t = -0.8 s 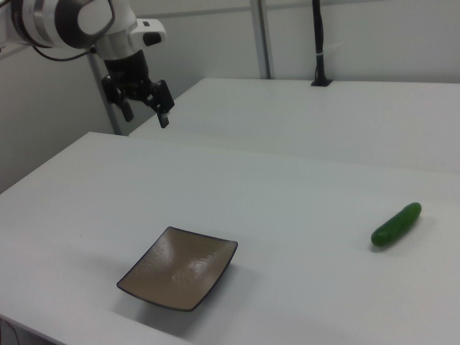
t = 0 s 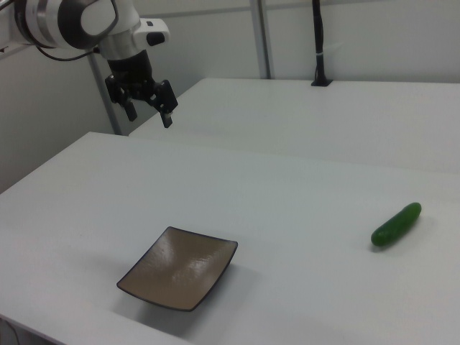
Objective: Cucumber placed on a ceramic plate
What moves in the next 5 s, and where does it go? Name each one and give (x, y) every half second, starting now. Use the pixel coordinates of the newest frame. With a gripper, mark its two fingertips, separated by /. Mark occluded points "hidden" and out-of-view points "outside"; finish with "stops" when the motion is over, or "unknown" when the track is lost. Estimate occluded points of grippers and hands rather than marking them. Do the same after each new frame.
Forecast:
green cucumber: (397, 225) (397, 225) (397, 225) (397, 225) (397, 225) (397, 225) (397, 225) (397, 225) (396, 224) (395, 221) (381, 207)
gripper: (168, 126)/(136, 120) (170, 131)/(138, 125) (199, 142)/(168, 135) (260, 141)/(230, 136) (327, 162)/(296, 153) (387, 181)/(355, 170) (413, 202)/(380, 191) (416, 221)/(384, 209) (414, 232)/(383, 219) (407, 230)/(393, 225) (400, 203)/(386, 199)

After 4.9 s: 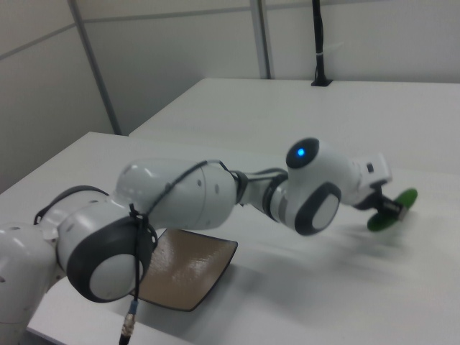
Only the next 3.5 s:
green cucumber: (392, 211) (332, 192) (271, 174) (226, 189) (193, 227) (165, 259) (167, 267) (169, 275)
gripper: (403, 216)/(389, 211) (366, 172)/(352, 168) (291, 162)/(277, 159) (215, 195)/(202, 192) (183, 244)/(170, 240) (174, 265)/(160, 260) (178, 265)/(153, 256) (177, 189)/(148, 180)

